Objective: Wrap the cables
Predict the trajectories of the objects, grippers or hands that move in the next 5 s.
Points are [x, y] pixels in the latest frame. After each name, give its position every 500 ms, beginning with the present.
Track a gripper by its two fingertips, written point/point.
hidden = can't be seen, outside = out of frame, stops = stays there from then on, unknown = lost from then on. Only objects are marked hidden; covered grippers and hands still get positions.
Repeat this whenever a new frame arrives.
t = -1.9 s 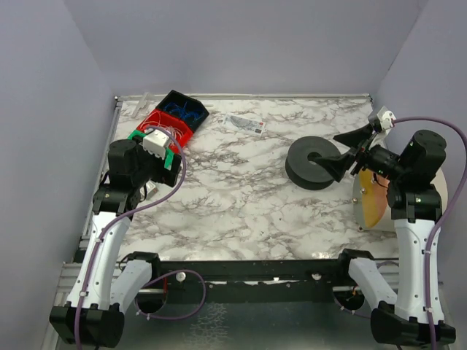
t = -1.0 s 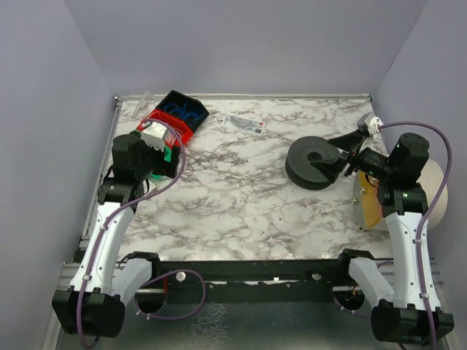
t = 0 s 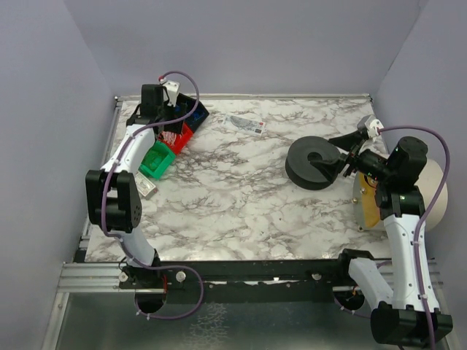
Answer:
thin white cable: [166, 132] [166, 132] [166, 132] [166, 132] [166, 132] [166, 132] [167, 132] [169, 131] [172, 117] [197, 105] [251, 109]
robot's left gripper: [155, 119]/[177, 125] [163, 122]/[182, 126] [164, 132]/[182, 135] [163, 124]/[181, 127] [161, 125]/[181, 128] [159, 128]/[179, 131] [162, 134]/[179, 136] [170, 135]/[175, 135] [169, 117]/[169, 117] [196, 92]/[196, 92] [246, 89]/[246, 89]

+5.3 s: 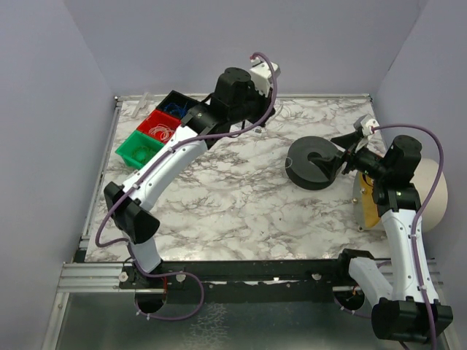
thin white cable: [279, 120] [270, 128] [268, 135] [282, 161] [289, 174] [290, 175] [286, 175] [271, 172] [256, 169] [241, 166] [227, 164]
robot's left gripper: [273, 109]/[273, 109] [270, 123]/[272, 123] [269, 127]/[270, 128] [263, 130]/[284, 143] [218, 127]/[239, 138] [223, 143]/[238, 155] [231, 151]/[233, 153] [223, 99]/[223, 99] [173, 78]/[173, 78] [133, 88]/[133, 88] [126, 93]/[126, 93]
robot's right gripper: [312, 157]/[330, 140] [312, 158]/[330, 140] [310, 157]/[326, 140] [308, 146]/[324, 137] [309, 148]/[325, 136] [309, 150]/[325, 137] [309, 151]/[324, 138] [299, 161]/[310, 146] [268, 165]/[281, 151] [252, 165]/[264, 152] [257, 184]/[266, 168]

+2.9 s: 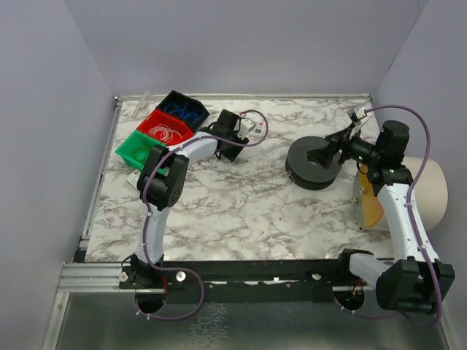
thin white cable: [290, 176] [275, 173] [260, 170] [245, 167] [231, 164] [216, 162] [201, 159] [186, 156] [172, 153] [157, 150] [146, 148]
robot's left gripper: [227, 149]/[236, 156] [229, 129]/[229, 129] [176, 65]/[176, 65] [143, 89]/[143, 89] [126, 93]/[126, 93] [125, 94]/[125, 94] [115, 88]/[116, 88] [67, 63]/[68, 62] [74, 69]/[75, 68] [91, 76]/[92, 76] [103, 77]/[104, 77]
robot's right gripper: [309, 151]/[324, 138] [304, 156]/[317, 142] [280, 161]/[292, 147] [256, 161]/[269, 148] [257, 184]/[265, 169] [259, 178]/[264, 170] [273, 153]/[273, 153] [347, 80]/[347, 80] [376, 85]/[376, 85] [345, 105]/[362, 103] [307, 129]/[316, 119]

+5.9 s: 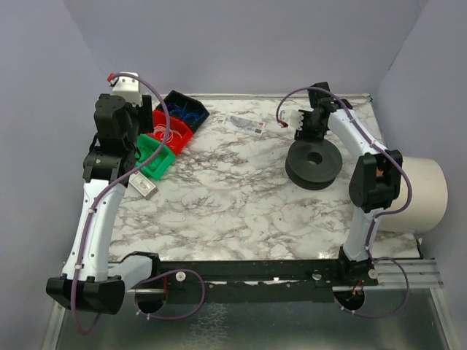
robot's left gripper: [121, 111]/[144, 111] [129, 123]/[156, 126] [132, 133]/[158, 137] [132, 134]/[159, 138] [133, 136]/[159, 140] [133, 137]/[159, 141] [137, 136]/[163, 141] [145, 136]/[170, 143] [178, 130]/[201, 144] [248, 108]/[268, 126] [276, 105]/[292, 122]
robot's right gripper: [314, 141]/[316, 127] [313, 139]/[314, 129] [313, 136]/[313, 131] [312, 133]/[312, 133] [309, 122]/[309, 122] [308, 109]/[308, 109] [302, 110]/[302, 110] [303, 110]/[303, 110] [299, 111]/[299, 111] [304, 101]/[304, 101] [306, 105]/[306, 105]

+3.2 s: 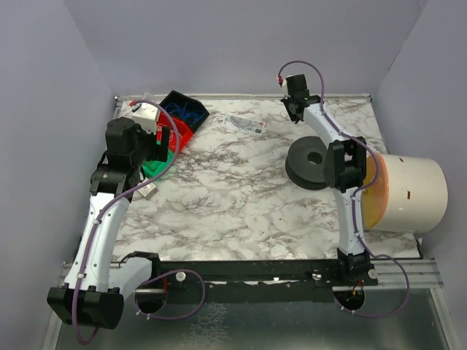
robot's left gripper: [140, 137]/[165, 142] [152, 137]/[176, 145] [207, 115]/[229, 132] [265, 109]/[283, 127] [277, 104]/[293, 119] [282, 111]/[294, 121] [285, 113]/[294, 120] [290, 115]/[291, 115] [292, 117]/[292, 117] stops
robot's right gripper: [299, 114]/[299, 114] [303, 107]/[303, 107] [300, 112]/[300, 112] [304, 106]/[304, 106] [307, 103]/[307, 103] [306, 106]/[306, 106] [306, 105]/[306, 105] [306, 105]/[306, 105] [309, 101]/[309, 101] [318, 98]/[318, 98] [318, 99]/[318, 99]

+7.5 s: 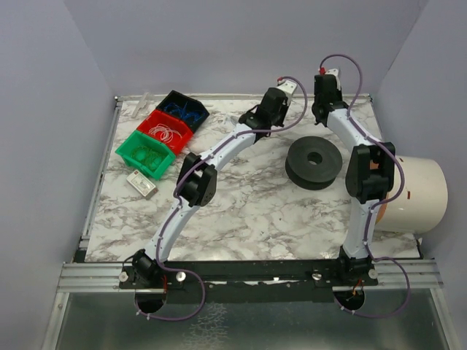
dark grey spool: [314, 163] [314, 163] [314, 163] [314, 163] [313, 161] [309, 159] [285, 150] [253, 142] [241, 144] [245, 157] [250, 167]
robot's left gripper: [280, 113]/[280, 113] [275, 110]/[292, 118] [244, 68]/[270, 83] [146, 150]/[173, 162] [146, 162]/[172, 172] [149, 160]/[175, 170] [150, 159]/[175, 168] [159, 133]/[183, 145] [208, 132]/[225, 139] [180, 134]/[204, 142] [164, 171]/[187, 183]
robot's right gripper: [339, 109]/[343, 109] [322, 109]/[348, 105] [306, 134]/[329, 121] [291, 180]/[304, 160] [300, 180]/[314, 161] [308, 164]/[310, 161] [287, 151]/[292, 145] [255, 145]/[261, 140] [241, 147]/[247, 145] [244, 165]/[250, 165] [250, 171]/[256, 169]

